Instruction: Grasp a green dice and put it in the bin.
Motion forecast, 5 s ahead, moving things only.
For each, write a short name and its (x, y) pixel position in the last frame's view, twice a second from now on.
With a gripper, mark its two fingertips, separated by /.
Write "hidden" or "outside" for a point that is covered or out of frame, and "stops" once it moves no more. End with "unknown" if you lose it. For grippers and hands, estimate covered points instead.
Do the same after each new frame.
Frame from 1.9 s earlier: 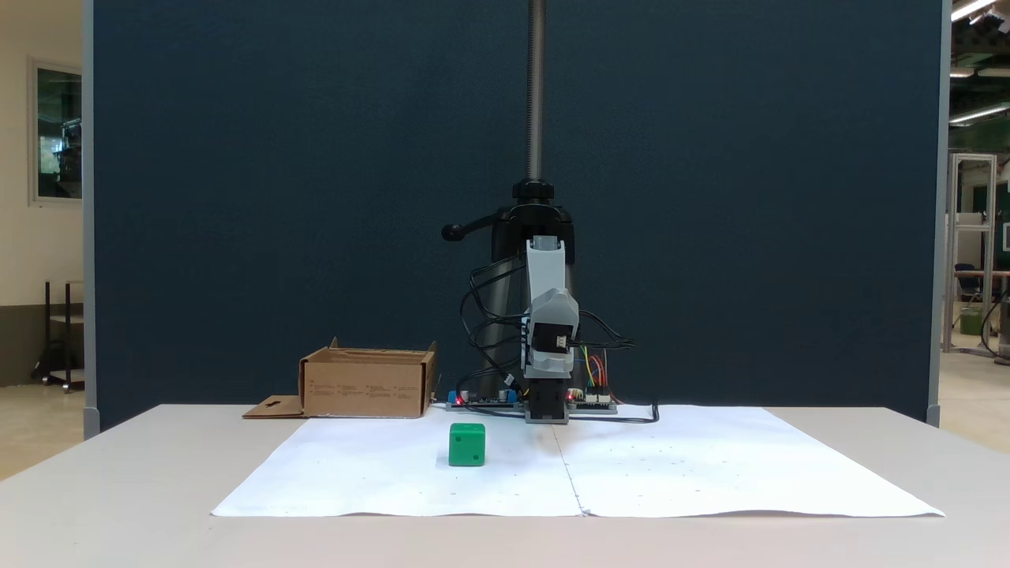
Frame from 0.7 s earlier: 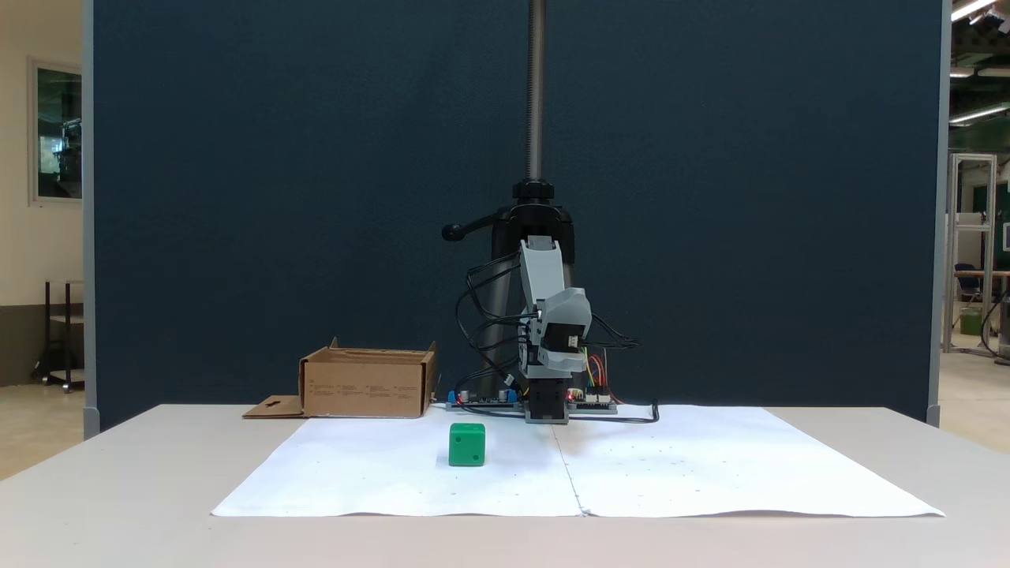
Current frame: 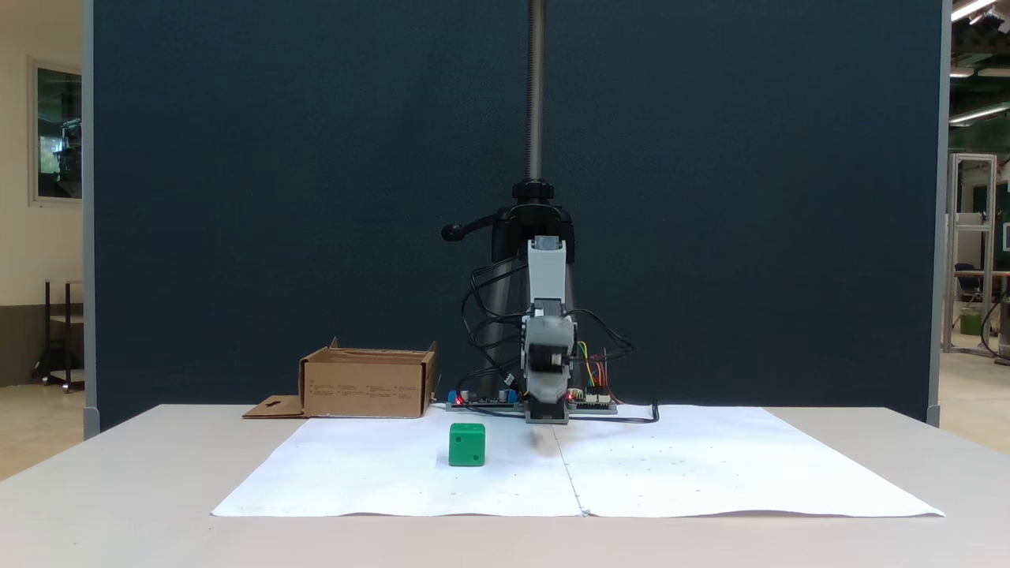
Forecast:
gripper: (559, 306)/(558, 357) (539, 317)/(540, 361) (482, 321)/(500, 348) (461, 355)/(481, 364) (435, 363)/(445, 374) (434, 373)/(442, 385) (465, 389)/(467, 395) (478, 424)/(477, 422) (468, 446)/(467, 441) (463, 463)/(463, 457) (460, 473)/(461, 465)

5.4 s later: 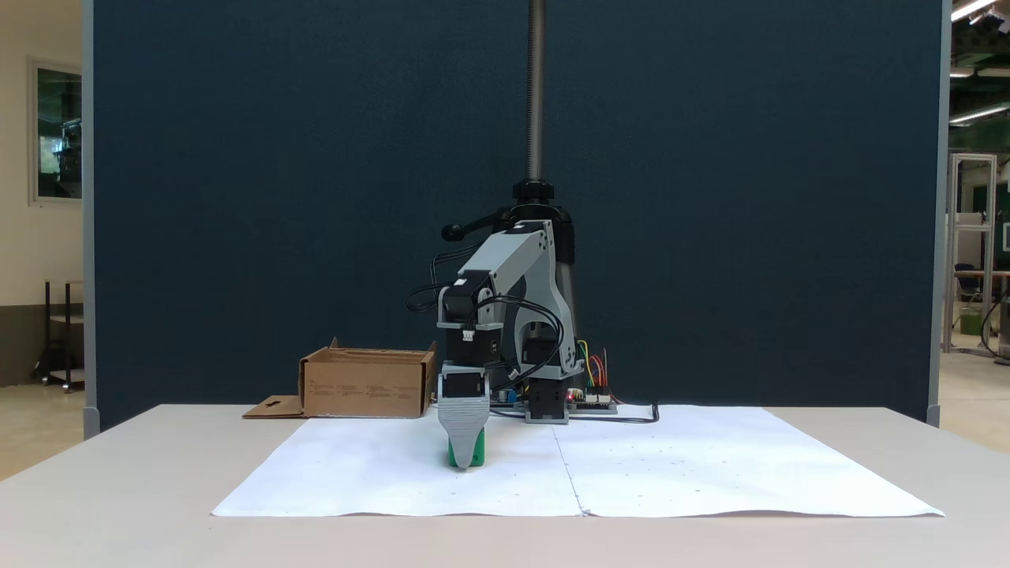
green dice: (467, 445) (467, 445) (467, 445) (462, 417) (457, 388) (421, 339) (382, 302) (364, 313) (357, 333) hidden hidden
gripper: (456, 476)/(458, 468) (449, 475)/(451, 469) (452, 476)/(454, 471) (457, 478)/(458, 473) (447, 452)/(448, 452) (387, 303)/(401, 321) (334, 270)/(348, 288) (330, 301)/(345, 315) (335, 339)/(352, 349) (321, 345)/(356, 362) (313, 207)/(338, 245)

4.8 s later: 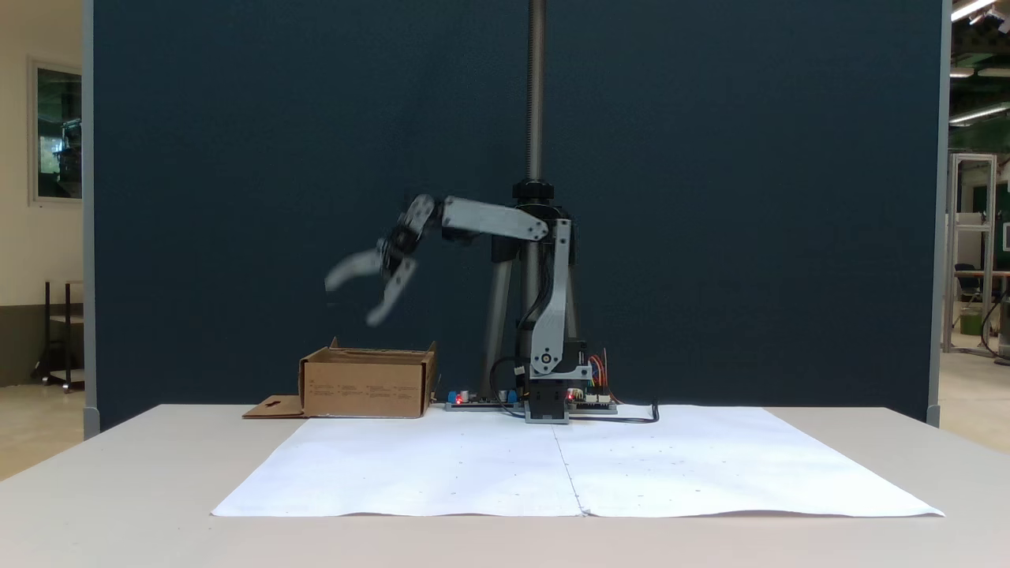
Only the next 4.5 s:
gripper: (313, 270)/(343, 298) (356, 190)/(384, 238) (538, 221)/(548, 270) (575, 340)/(574, 377) (564, 337)/(566, 383) (562, 342)/(564, 390) (562, 295)/(564, 347) (561, 264)/(563, 315) (560, 253)/(563, 302) (560, 253)/(563, 302)

